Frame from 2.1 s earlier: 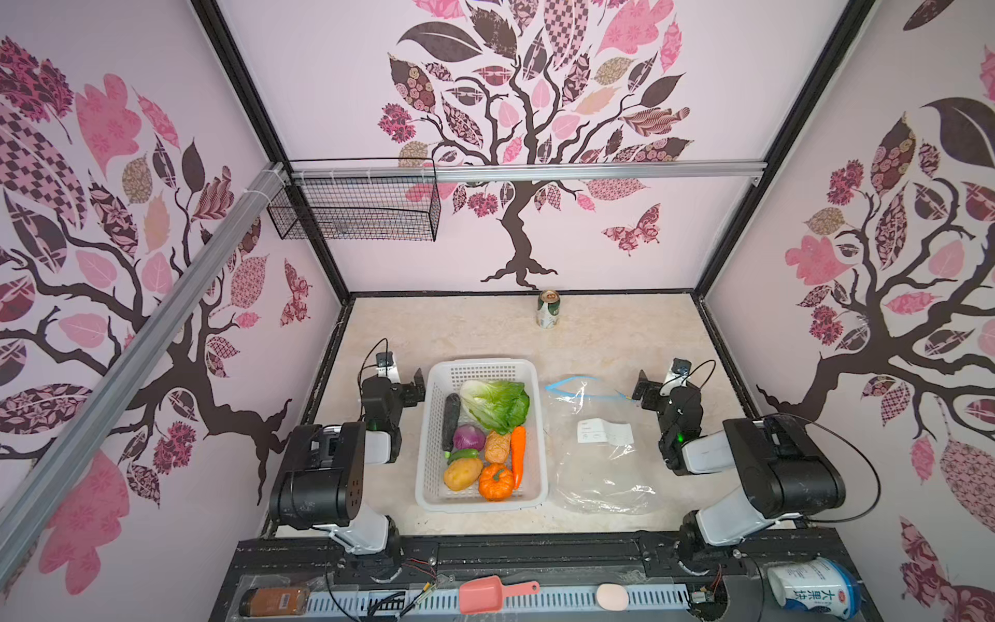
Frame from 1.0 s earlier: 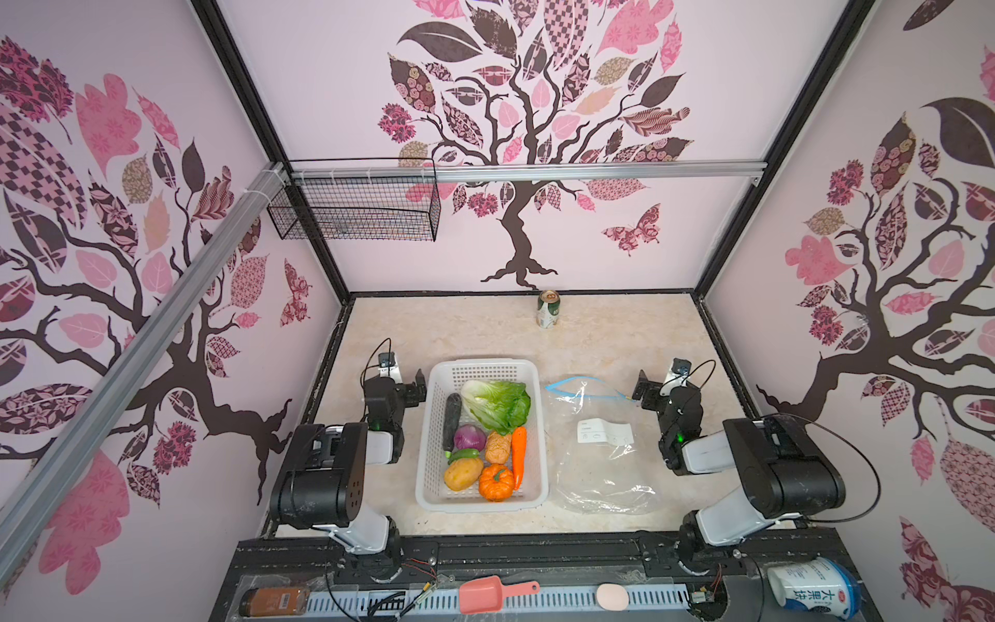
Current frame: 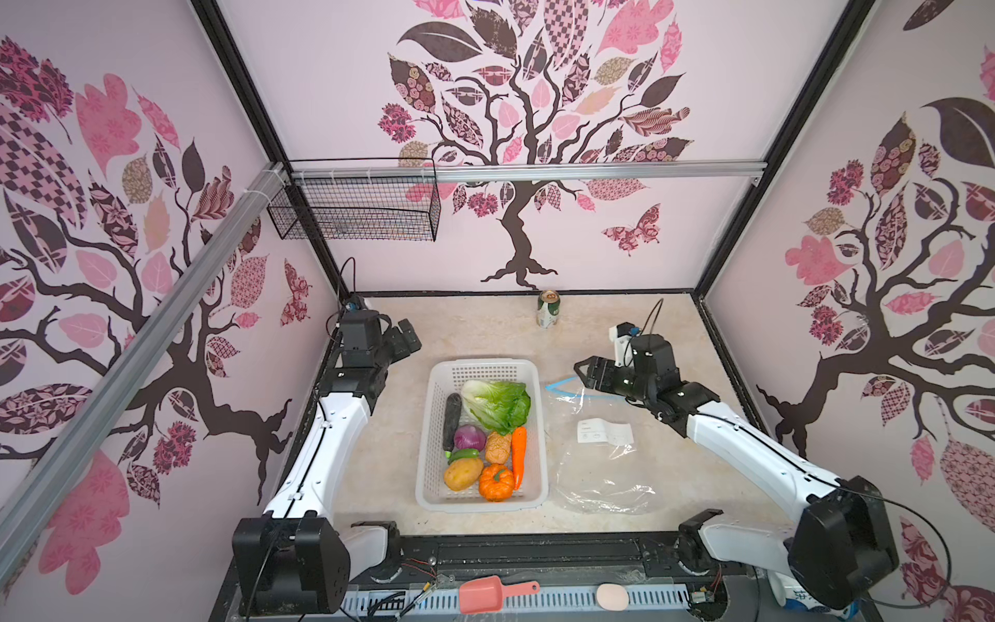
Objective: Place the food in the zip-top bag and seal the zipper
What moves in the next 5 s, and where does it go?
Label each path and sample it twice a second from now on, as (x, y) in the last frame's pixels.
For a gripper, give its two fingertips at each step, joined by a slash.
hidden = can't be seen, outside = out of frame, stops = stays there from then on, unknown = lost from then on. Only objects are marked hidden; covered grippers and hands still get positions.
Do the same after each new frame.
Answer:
white plastic basket: (482, 434) (482, 434) (482, 434) (477, 429) (464, 415) stops
clear zip-top bag: (600, 445) (600, 445) (600, 445) (600, 445) (600, 445) (600, 445) (600, 443) (596, 435) (578, 415) (569, 407) (566, 406)
large yellow potato: (462, 473) (462, 473) (462, 473) (462, 472) (449, 455) stops
green chili pepper: (465, 456) (465, 456) (465, 456) (460, 455) (447, 440) stops
green lettuce: (496, 404) (496, 404) (493, 403) (477, 396) (464, 384) stops
orange carrot: (518, 456) (518, 456) (517, 453) (511, 439) (497, 424) stops
small orange pumpkin: (496, 482) (496, 482) (497, 481) (496, 471) (483, 454) stops
purple onion: (468, 439) (468, 439) (467, 439) (460, 438) (447, 423) stops
small tan potato: (496, 448) (496, 448) (495, 447) (490, 439) (477, 423) stops
dark eggplant: (451, 421) (451, 421) (449, 423) (437, 426) (426, 412) stops
robot's left gripper: (372, 343)/(410, 326) (408, 358)/(443, 344) (413, 360)/(448, 347) (414, 360)/(448, 347) (417, 360)/(451, 347) (451, 366)/(484, 359) (475, 379)/(508, 376) (474, 378)/(507, 376) (473, 370)/(505, 366) (490, 358)/(510, 353) (510, 367)/(523, 363)
robot's right gripper: (576, 366)/(597, 371) (538, 413)/(556, 413) (532, 422)/(545, 422) (511, 395)/(515, 395) (499, 383)/(505, 383) (530, 375)/(564, 371) (585, 406)/(622, 401) (586, 395)/(587, 395) (569, 375)/(569, 374) (554, 381)/(554, 381) (552, 384)/(553, 384)

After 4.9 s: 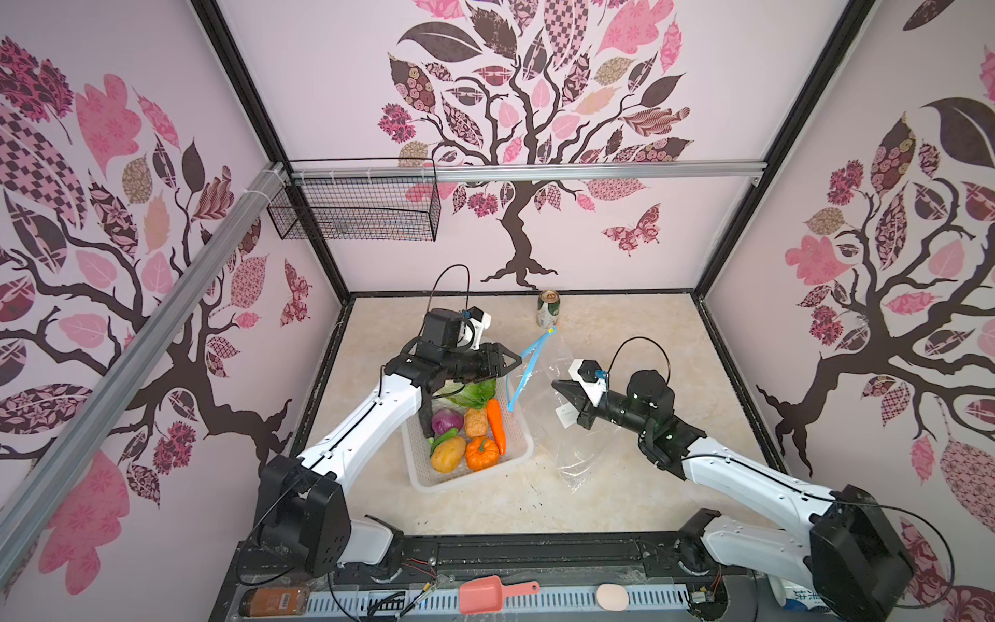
clear zip-top bag: (566, 406) (566, 406) (557, 389) (536, 335) (547, 345) (547, 345) (554, 344) (578, 341) (590, 367) (580, 405) (593, 407)
robot's left gripper: (506, 366)/(521, 361) (515, 370)/(521, 369) (514, 360)/(515, 359) (522, 333)/(523, 333) (536, 345)/(538, 345) (536, 343)/(537, 343) (538, 344)/(539, 344) (557, 348)/(558, 348) (566, 379)/(567, 379) (520, 384)/(522, 384) (493, 390)/(520, 387)
robot's right gripper: (553, 384)/(553, 383) (552, 385)/(552, 384) (554, 361)/(564, 351) (555, 336)/(587, 321) (556, 334)/(584, 330) (547, 341)/(576, 336) (557, 341)/(578, 336) (599, 332)/(600, 332) (584, 352)/(584, 351) (566, 368)/(566, 368) (557, 371)/(558, 371)

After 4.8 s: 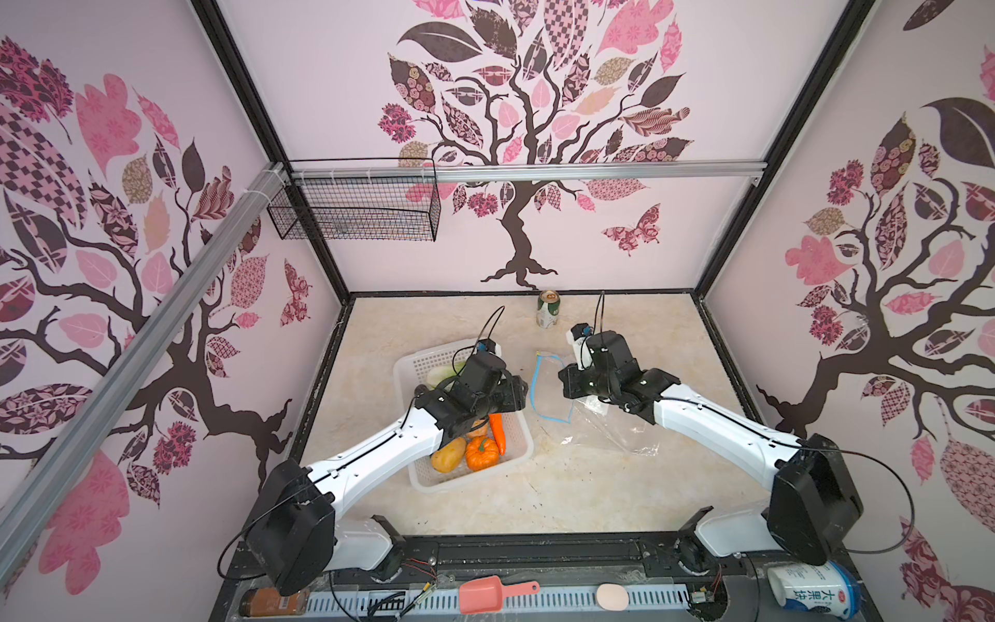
robot's left gripper: (502, 390)/(527, 387) (468, 398)/(497, 395) (436, 431)/(465, 427) (434, 428)/(460, 423) (436, 430)/(457, 427) (440, 430)/(450, 428) (442, 425)/(448, 424) (441, 419)/(452, 416) (437, 424)/(455, 419) (432, 434)/(456, 428) (443, 446)/(471, 441)

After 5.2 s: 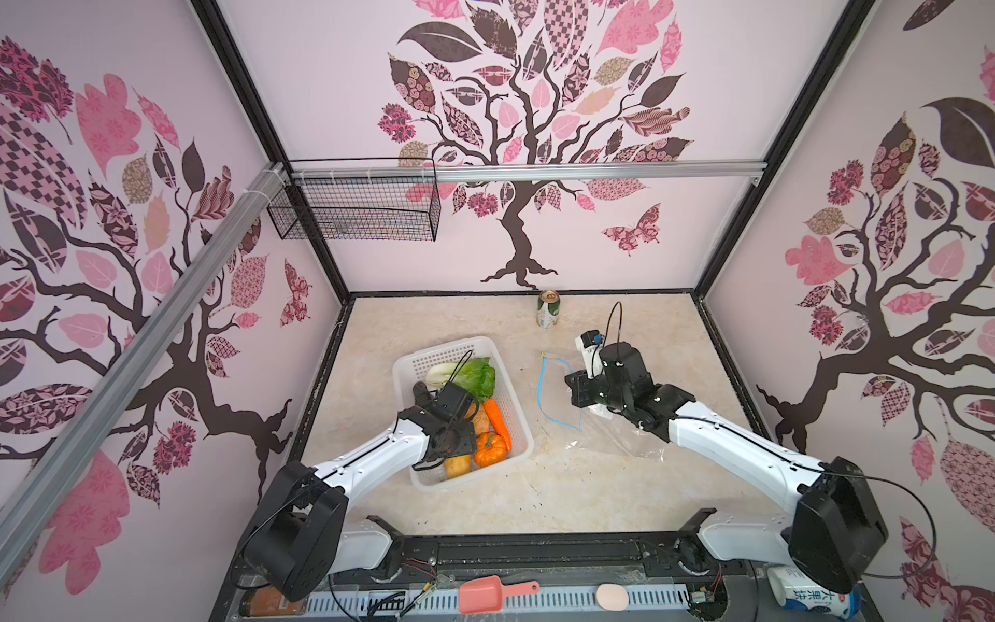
large yellow potato: (459, 457) (457, 457) (468, 437) (504, 396) (541, 388) (556, 395) (620, 416) (631, 417) stops
robot's left gripper: (444, 448)/(472, 443) (449, 449)/(466, 446) (449, 429)/(465, 425) (491, 376)/(505, 373) (535, 365)/(549, 363) (551, 376)/(569, 375) (541, 380)/(569, 377) (471, 370)/(502, 361) (393, 420)/(428, 401) (401, 427)/(416, 417) (410, 404)/(427, 394)

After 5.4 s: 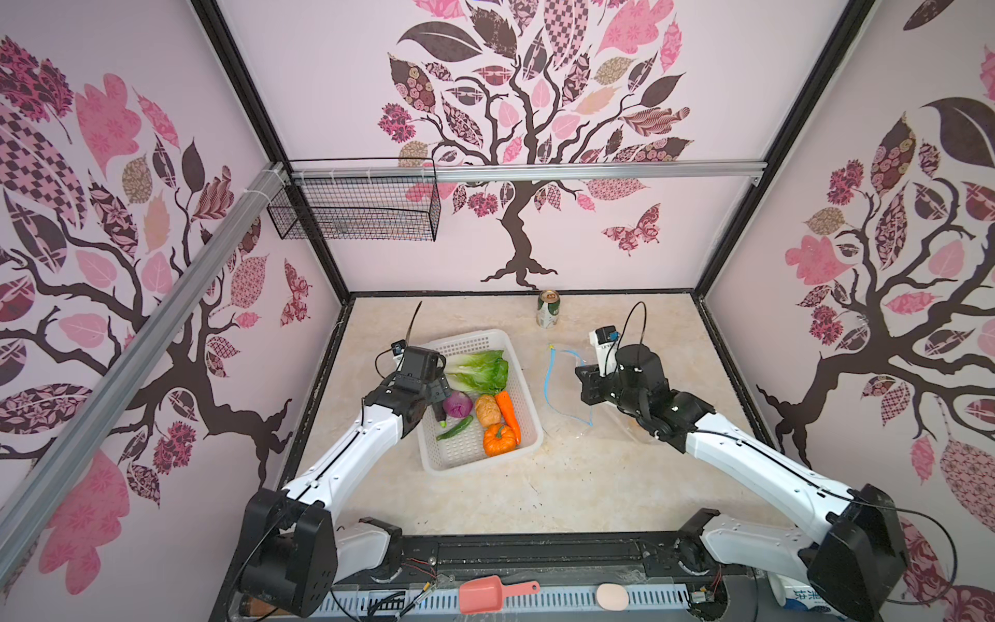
robot's left gripper: (406, 393)/(439, 380) (441, 395)/(467, 398) (457, 407)/(479, 415) (456, 410)/(478, 418) (457, 412)/(479, 420) (456, 419)/(475, 425) (454, 427)/(474, 434) (463, 433)/(470, 435) (459, 438)/(475, 440) (465, 439)/(469, 440) (461, 433)/(465, 433)

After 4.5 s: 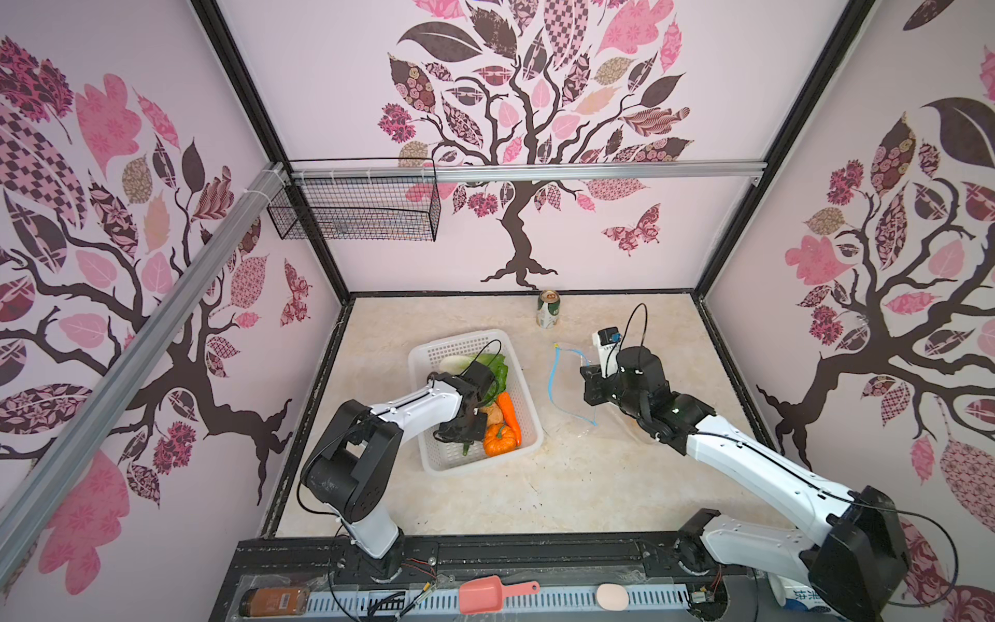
green chili pepper: (468, 435) (464, 429) (478, 410) (527, 386) (557, 390) (558, 392) (613, 418) stops
robot's left gripper: (465, 439)/(469, 440) (461, 434)/(465, 434) (476, 407)/(479, 408) (525, 366)/(527, 366) (557, 392)/(560, 392) (553, 394)/(563, 394) (546, 385)/(568, 386) (485, 397)/(524, 401) (476, 424)/(515, 430) (480, 434)/(518, 440) (467, 437)/(505, 444)

